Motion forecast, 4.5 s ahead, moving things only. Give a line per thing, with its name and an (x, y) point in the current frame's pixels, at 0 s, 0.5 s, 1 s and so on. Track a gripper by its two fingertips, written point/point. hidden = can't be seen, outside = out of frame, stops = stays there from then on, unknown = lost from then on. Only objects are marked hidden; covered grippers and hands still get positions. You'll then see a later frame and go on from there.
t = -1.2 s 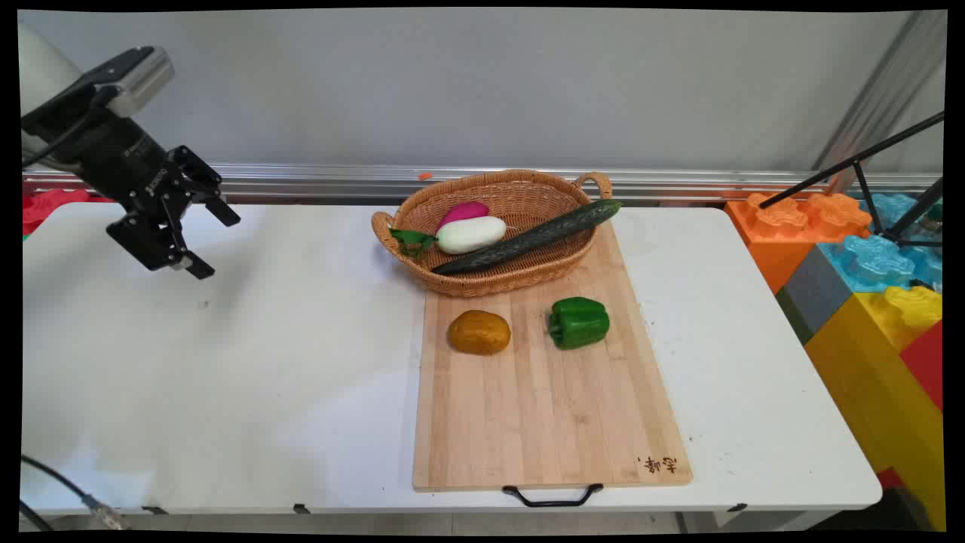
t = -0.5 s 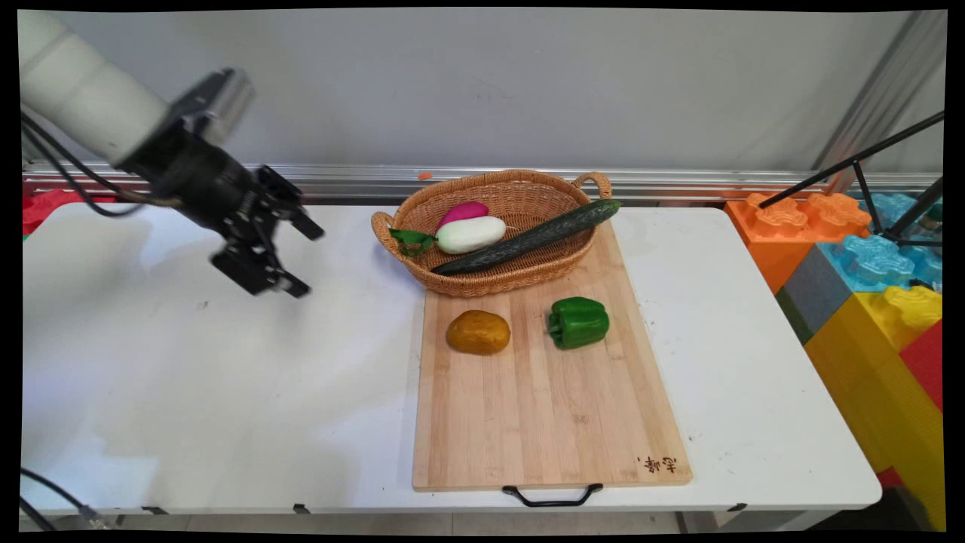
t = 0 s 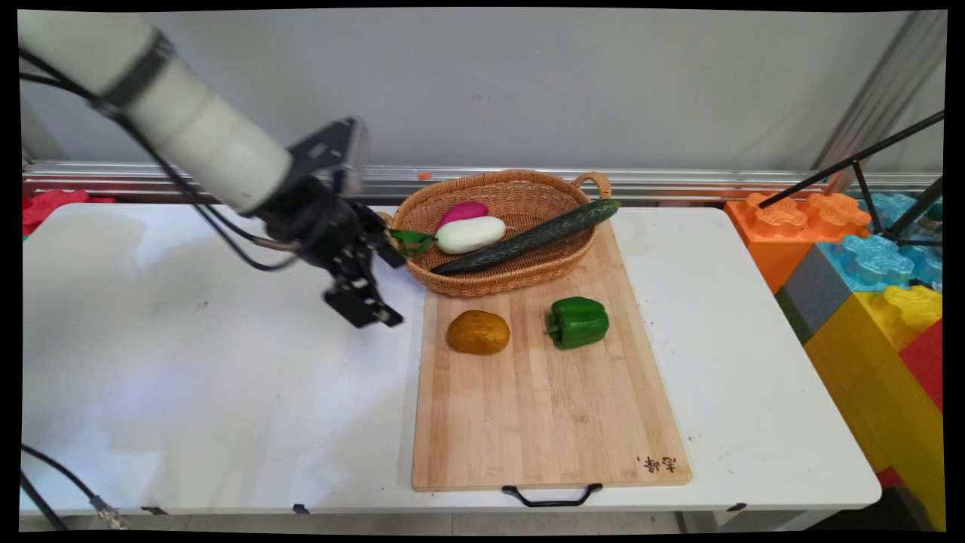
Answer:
yellow-brown potato: (480, 332) (480, 332) (480, 332) (479, 332) (480, 330) (488, 313) (502, 263) (513, 204) (520, 191) (525, 181)
black robot gripper: (401, 262)/(397, 320) (443, 280)/(442, 336) (472, 295)/(473, 349) (478, 304)/(480, 354) (481, 311)/(484, 350) (487, 293)/(491, 333) (498, 244)/(504, 282) (509, 188)/(517, 223) (518, 178)/(526, 209) (525, 170)/(534, 198)

